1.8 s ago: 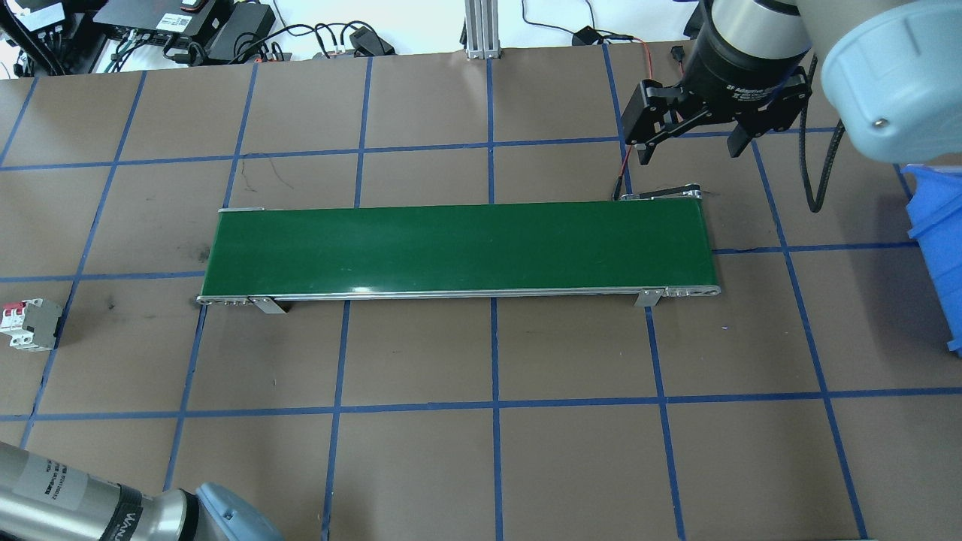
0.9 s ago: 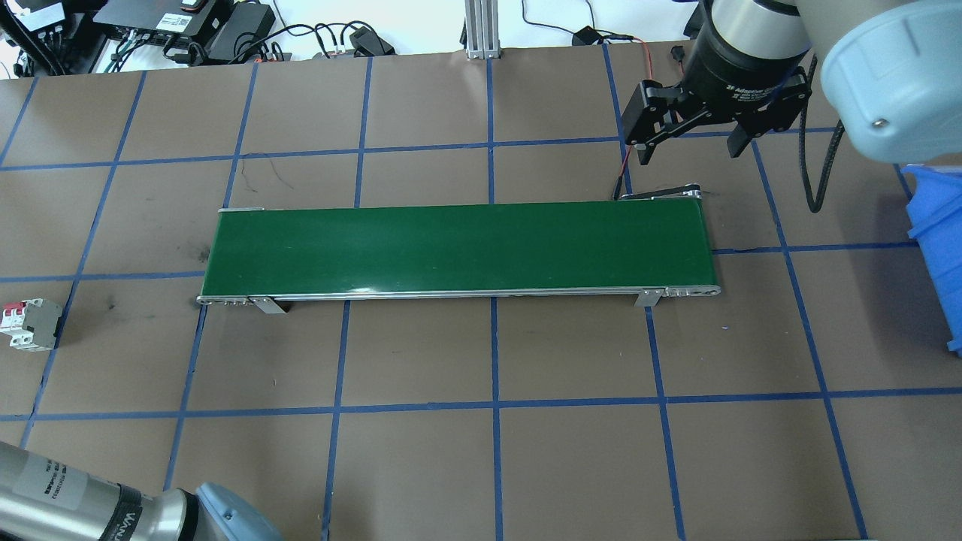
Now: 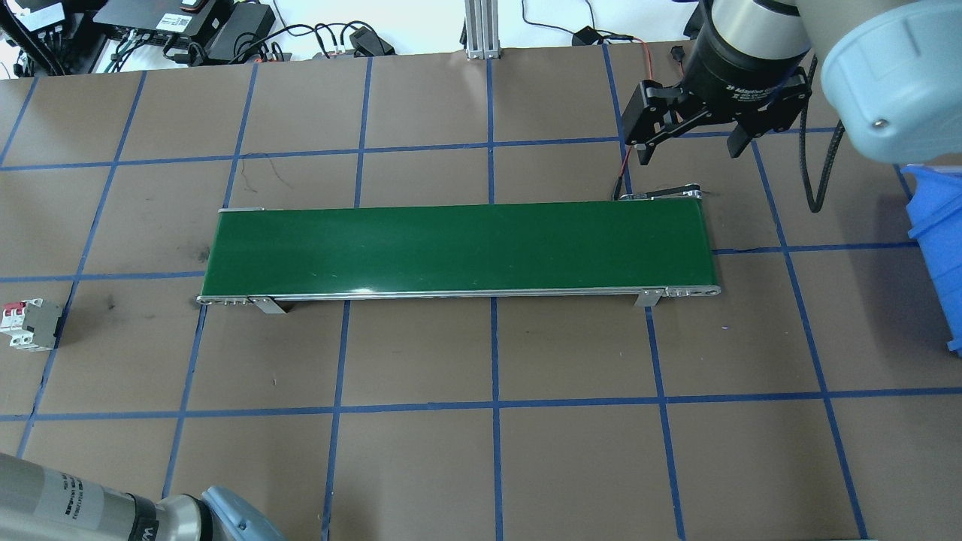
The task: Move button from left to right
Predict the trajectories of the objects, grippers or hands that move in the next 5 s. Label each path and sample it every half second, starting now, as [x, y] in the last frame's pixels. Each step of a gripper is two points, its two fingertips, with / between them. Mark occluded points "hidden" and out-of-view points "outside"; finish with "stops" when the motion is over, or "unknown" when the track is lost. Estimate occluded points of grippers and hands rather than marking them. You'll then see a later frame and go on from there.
green push button with white body: hidden [6, 231] [62, 236] [154, 229] [210, 222] [241, 224] [253, 226] [260, 229] [264, 234] [285, 236] [318, 236]
left gripper: outside [0, 243]/[20, 222] [53, 248]/[78, 229] [145, 241]/[170, 222] [205, 234]/[222, 212] [238, 237]/[248, 213] [253, 239]/[259, 215] [259, 242]/[266, 218] [261, 246]/[270, 223] [255, 253]/[271, 214] [235, 258]/[260, 208]

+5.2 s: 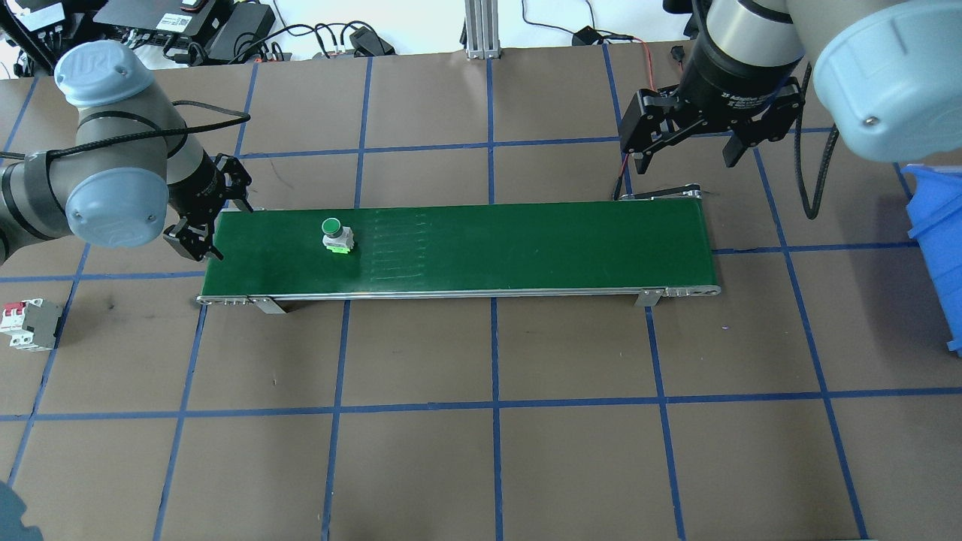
green push button with white body: [337, 236] [375, 236] [410, 234] [459, 233] [499, 232] [545, 231] [597, 230] [640, 229] [691, 214] [761, 195] hidden
left gripper: [219, 257]/[250, 210] [194, 240]/[247, 197] [207, 216]/[279, 181] [224, 161]/[319, 139] [213, 123]/[315, 106] [212, 107]/[315, 91] [212, 96]/[316, 79] [219, 96]/[321, 78] stops
right gripper: [639, 173]/[729, 165] [622, 198]/[702, 190] [609, 211]/[679, 206] [603, 208]/[667, 210] [594, 206]/[657, 214] [582, 209]/[643, 219] [575, 216]/[632, 226] [625, 221]/[656, 221] [677, 208]/[706, 204] [744, 191]/[776, 183] outside

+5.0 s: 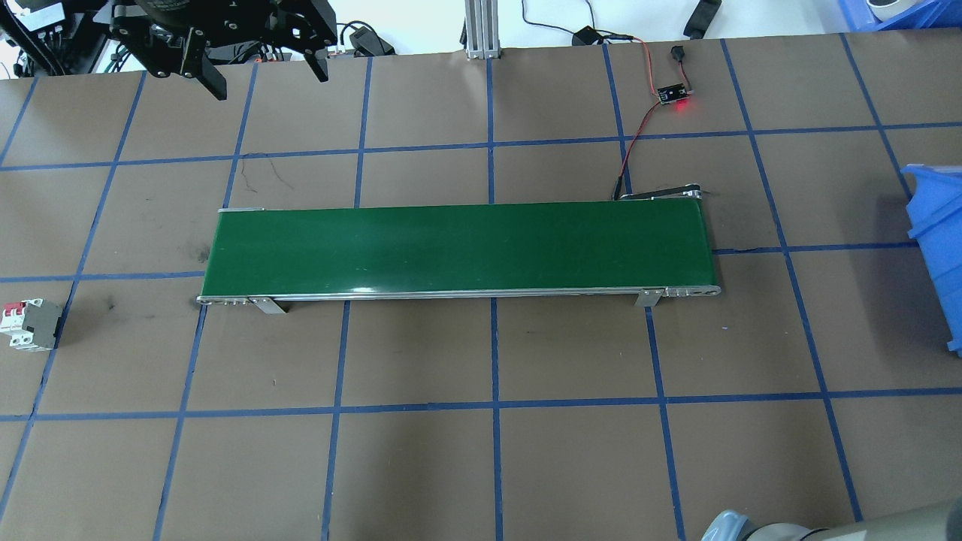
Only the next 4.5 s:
left gripper: [223, 99]/[325, 80] [226, 102]/[326, 83] [227, 107]/[328, 87] [226, 107]/[326, 88] [225, 107]/[326, 89] [224, 106]/[326, 86] [214, 106]/[318, 86] [202, 104]/[308, 84] [178, 100]/[288, 82] [156, 99]/[271, 84]
right gripper: outside outside outside outside outside outside outside [762, 198]/[830, 169] [655, 203]/[742, 184] [631, 203]/[721, 192]

